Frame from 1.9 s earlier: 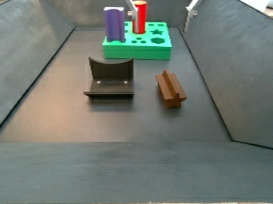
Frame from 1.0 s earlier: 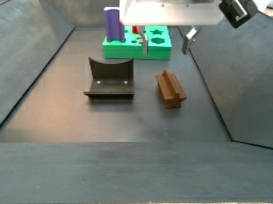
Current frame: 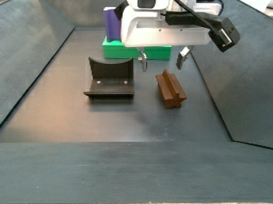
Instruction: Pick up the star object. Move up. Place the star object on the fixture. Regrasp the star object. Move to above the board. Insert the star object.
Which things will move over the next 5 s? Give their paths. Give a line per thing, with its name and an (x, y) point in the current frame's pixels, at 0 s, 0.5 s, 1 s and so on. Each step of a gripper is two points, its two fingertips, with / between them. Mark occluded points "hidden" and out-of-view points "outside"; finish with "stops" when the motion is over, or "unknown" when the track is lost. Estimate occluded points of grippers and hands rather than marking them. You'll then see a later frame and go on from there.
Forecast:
brown star-shaped peg: (171, 89) (170, 89) (170, 89) (170, 89) (170, 88) (171, 82) (175, 67) (179, 46) (184, 25) (166, 23) (146, 23)
gripper: (146, 70)/(176, 68) (146, 79)/(175, 77) (148, 88)/(175, 86) (157, 86)/(170, 86) (157, 86)/(169, 85) (157, 81)/(170, 80) (158, 66)/(172, 66) (160, 49)/(175, 48) (163, 28)/(179, 28) (151, 25)/(167, 26) (134, 25)/(149, 27)

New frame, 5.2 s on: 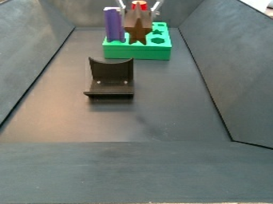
brown star-shaped peg: (138, 23) (125, 24) (112, 25) (112, 31) (113, 38) (112, 51) (110, 68) (110, 71) stops
gripper: (128, 25)/(144, 27) (115, 22)/(131, 24) (104, 20)/(121, 21) (101, 18)/(118, 19) (102, 21)/(119, 21) (104, 48)/(119, 48) (103, 60)/(117, 60) (97, 61)/(122, 61) (90, 45)/(123, 46) (86, 23)/(122, 23) (89, 5)/(124, 4)

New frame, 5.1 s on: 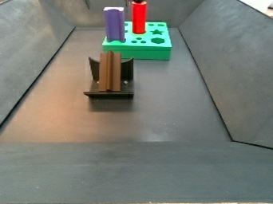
brown star-shaped peg: (110, 71) (110, 71) (110, 71) (110, 71) (110, 71) (110, 71) (110, 71) (110, 71) (110, 71) (110, 71) (109, 59)
gripper: (89, 5)/(124, 4) (89, 8)/(124, 4) (89, 9)/(125, 5) (89, 9)/(126, 5) (89, 7)/(127, 5) (88, 5)/(127, 3) (94, 29)/(129, 26) (96, 53)/(129, 50) (97, 69)/(128, 67) (97, 69)/(127, 67) (102, 58)/(117, 57)

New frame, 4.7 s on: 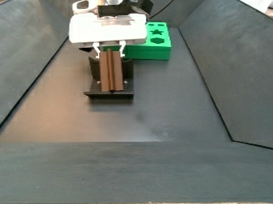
brown star-shaped peg: (111, 71) (107, 51) (104, 28) (101, 6) hidden hidden hidden hidden hidden hidden (157, 0)
gripper: (105, 68)/(119, 67) (101, 50)/(116, 49) (97, 26)/(114, 25) outside outside outside outside outside outside outside outside

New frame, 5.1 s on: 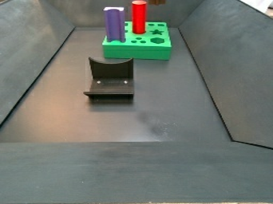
brown star-shaped peg: (157, 0) (159, 0) (161, 0) (162, 2) (159, 5) (160, 9) (160, 11) (160, 14) (160, 18) stops
gripper: outside outside outside outside outside (154, 3)/(164, 3) (154, 7)/(164, 7) (152, 12)/(163, 12) (152, 13)/(162, 12) (153, 13)/(161, 12) (151, 16)/(159, 14)

